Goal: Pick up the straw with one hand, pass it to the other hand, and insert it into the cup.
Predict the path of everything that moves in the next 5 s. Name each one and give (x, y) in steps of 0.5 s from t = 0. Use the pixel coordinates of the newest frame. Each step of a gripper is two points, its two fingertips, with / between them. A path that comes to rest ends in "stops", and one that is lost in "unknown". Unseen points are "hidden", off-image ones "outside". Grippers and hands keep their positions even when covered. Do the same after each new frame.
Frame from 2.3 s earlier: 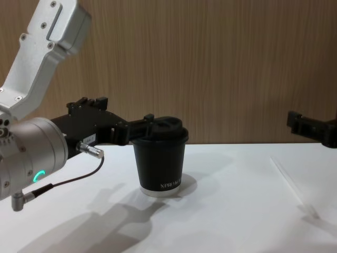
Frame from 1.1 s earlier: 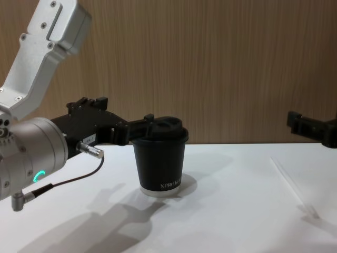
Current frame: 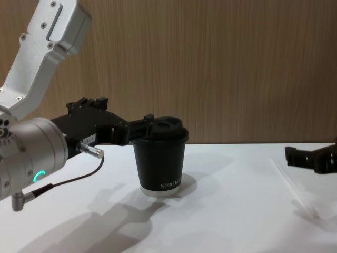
white straw: (293, 187) (293, 187) (293, 187) (293, 187) (293, 187) (291, 183) (288, 178) (284, 173) (277, 136) (267, 78) hidden
right gripper: (288, 154)/(336, 144) (288, 168)/(336, 158) (288, 182)/(335, 173) (288, 191)/(334, 182) (288, 196)/(328, 187) (293, 196)/(323, 189) (299, 193)/(319, 188) (305, 190)/(315, 188) (301, 157)/(308, 155) (292, 103)/(298, 101) (265, 62)/(270, 60)

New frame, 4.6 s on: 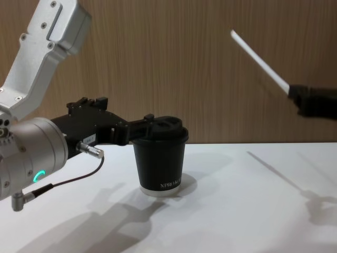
left gripper: (151, 122)/(104, 103) (151, 122)/(104, 103) (151, 122)/(104, 103) (146, 111)/(100, 96) (138, 92)/(92, 83) (129, 71)/(83, 69) (117, 40)/(75, 49) (114, 14)/(82, 36) outside outside outside
right gripper: (290, 93)/(296, 91) (258, 54)/(264, 53) (226, 15)/(232, 15) outside outside outside outside outside outside outside outside

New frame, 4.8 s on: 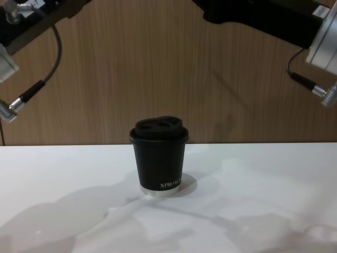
white straw: hidden hidden hidden hidden hidden hidden hidden (166, 18) (152, 34) (139, 48) (133, 54)
left gripper: outside outside outside outside outside outside outside outside outside (142, 23)/(132, 26) (139, 36)/(129, 38)
right gripper: outside outside outside outside outside outside outside (170, 0)/(207, 0) (163, 0)/(213, 0) stops

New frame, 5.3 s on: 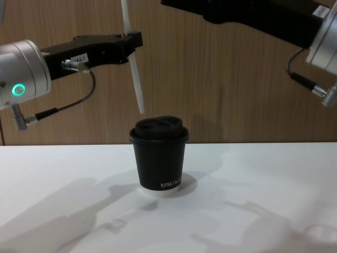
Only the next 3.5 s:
white straw: (132, 56) (131, 59) (134, 62) (136, 64) (138, 66) (139, 82) (139, 98) (139, 114)
left gripper: (138, 39)/(128, 41) (138, 45)/(128, 46) (141, 51)/(131, 52) (144, 59)/(134, 60) (147, 66)/(137, 67) (150, 70)/(129, 69) (152, 74)/(122, 72) (155, 78)/(114, 74)

